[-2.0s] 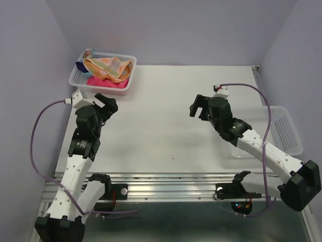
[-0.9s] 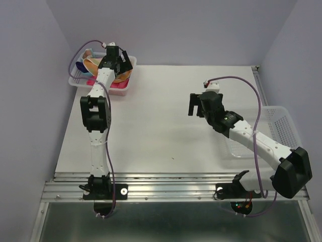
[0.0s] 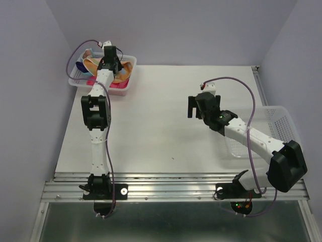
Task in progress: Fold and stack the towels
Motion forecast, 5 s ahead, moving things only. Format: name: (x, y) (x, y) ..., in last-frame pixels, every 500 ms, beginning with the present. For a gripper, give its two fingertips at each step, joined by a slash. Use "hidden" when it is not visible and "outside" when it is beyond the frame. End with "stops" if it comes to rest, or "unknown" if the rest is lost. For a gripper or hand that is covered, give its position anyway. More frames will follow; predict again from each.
orange polka-dot towel: (109, 70) (114, 59) (137, 41) (156, 80) (164, 117) (164, 114) (164, 114) (164, 114) (164, 115) (166, 116) (169, 118)
robot's left gripper: (118, 67)/(118, 67) (109, 39)/(109, 39) outside (147, 22)/(147, 22) (157, 67)/(172, 66) (129, 97)/(145, 92) (138, 142)/(151, 136) (140, 148)/(154, 142) (140, 152)/(154, 146) (148, 153)/(159, 149) (152, 159)/(161, 156)
robot's right gripper: (192, 109)/(209, 108) (192, 106)/(210, 106) (197, 101)/(214, 102) (206, 103)/(223, 107) (196, 111)/(214, 113) (185, 125)/(201, 125) (178, 135)/(188, 134) (176, 135)/(182, 135) (184, 140)/(184, 140) (194, 145)/(194, 145) (194, 146)/(194, 146)

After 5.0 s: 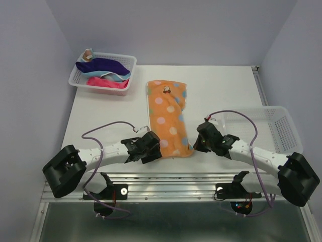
orange polka-dot towel: (169, 118) (169, 118) (169, 118) (172, 122) (173, 124) (172, 112) (172, 110) (171, 108) (170, 106) stops
robot's left gripper: (152, 159)/(161, 156) (152, 158)/(161, 155) (155, 155)/(155, 155) (152, 152)/(152, 152) (153, 149)/(153, 149) (150, 112)/(151, 111) (153, 100)/(153, 100) (153, 90)/(154, 90) (155, 88)/(156, 88) (156, 88)/(156, 88) (151, 87)/(162, 85)
robot's right gripper: (194, 146)/(194, 146) (194, 146)/(194, 146) (194, 145)/(194, 145) (197, 150)/(197, 150) (198, 154)/(198, 154) (197, 114)/(197, 114) (196, 100)/(196, 100) (196, 93)/(196, 93) (196, 92)/(196, 92) (196, 90)/(196, 90) (191, 87)/(200, 91)

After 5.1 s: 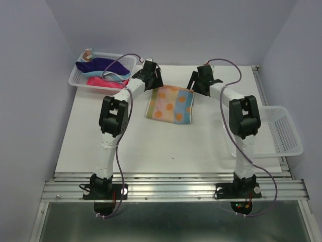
orange polka-dot towel: (170, 104) (170, 104) (171, 104) (171, 109) (170, 116) (171, 113) (170, 111) (169, 108) stops
robot's left gripper: (151, 88)/(161, 85) (138, 109)/(152, 104) (141, 116)/(151, 113) (148, 118)/(148, 118) (145, 123)/(145, 123) (149, 104)/(149, 104) (149, 96)/(149, 96) (149, 92)/(149, 92) (141, 92)/(154, 86) (134, 106)/(147, 99) (132, 112)/(146, 106)
robot's right gripper: (189, 88)/(200, 91) (181, 109)/(196, 112) (187, 121)/(195, 124) (190, 126)/(190, 126) (193, 131)/(193, 131) (193, 118)/(193, 118) (193, 111)/(193, 111) (192, 104)/(192, 104) (190, 98)/(198, 101) (186, 108)/(195, 110) (189, 109)/(189, 109)

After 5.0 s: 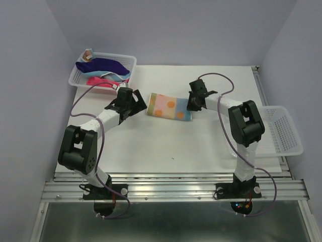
orange polka-dot towel: (170, 107) (184, 114) (208, 125) (228, 124) (238, 119) (236, 126) (241, 128) (247, 130) (252, 134) stops
robot's left gripper: (132, 112)/(146, 106) (131, 112)/(145, 106) (134, 109)/(147, 104) (135, 109)/(148, 104) (135, 110)/(149, 105) (135, 111)/(148, 106) (135, 110)/(148, 106) (135, 109)/(148, 105) (135, 109)/(148, 105) (131, 108)/(145, 103) (93, 73)/(107, 64)
robot's right gripper: (189, 109)/(189, 109) (203, 106)/(203, 106) (225, 117)/(225, 117) (244, 115)/(244, 115) (257, 109)/(257, 109) (255, 116)/(255, 116) (257, 120)/(257, 120) (260, 116)/(260, 116) (258, 124)/(275, 116) (266, 87)/(287, 90) (199, 82)/(213, 83)

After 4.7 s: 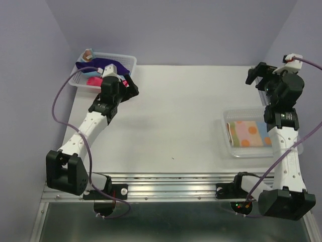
pink towel: (107, 82) (107, 82) (107, 82) (104, 76) (122, 78) (172, 105) (183, 133) (180, 137) stops
robot's left gripper: (121, 93)/(136, 87) (88, 79)/(101, 70) (97, 81)/(98, 80) (96, 70)/(96, 70) (112, 23)/(112, 23) (164, 47)/(164, 47) (130, 131)/(145, 125) (133, 142)/(146, 135) (145, 146)/(150, 144) (148, 146)/(148, 145) (149, 146)/(149, 146)
robot's right gripper: (249, 69)/(268, 73) (190, 91)/(204, 92) (196, 89)/(211, 91) (198, 94)/(213, 96) (202, 93)/(217, 95) (212, 96)/(227, 98) (198, 111)/(213, 112) (188, 128)/(203, 128) (188, 132)/(200, 132) (189, 135)/(200, 135) (191, 137)/(196, 137)

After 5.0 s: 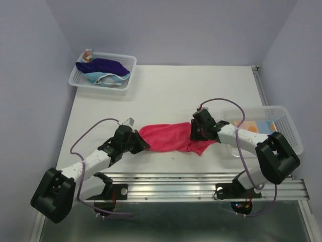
pink towel: (180, 137) (184, 134) (188, 131) (177, 113) (172, 114) (174, 122) (175, 116) (169, 96) (182, 85) (188, 107) (182, 118)
robot's left gripper: (149, 146)/(149, 146) (151, 145)/(151, 145) (158, 120)/(158, 120) (155, 80)/(155, 80) (140, 94)/(140, 94) (148, 91)/(148, 91) (154, 74)/(154, 74) (158, 62)/(158, 62) (158, 65)/(158, 65) (164, 87)/(164, 87) (161, 69)/(161, 69)
robot's right gripper: (191, 137)/(196, 137) (194, 136)/(194, 136) (199, 105)/(199, 105) (214, 74)/(214, 74) (223, 76)/(223, 76) (222, 82)/(222, 82) (200, 65)/(200, 65) (204, 61)/(204, 61) (232, 47)/(232, 47) (249, 71)/(249, 71) (219, 57)/(219, 57)

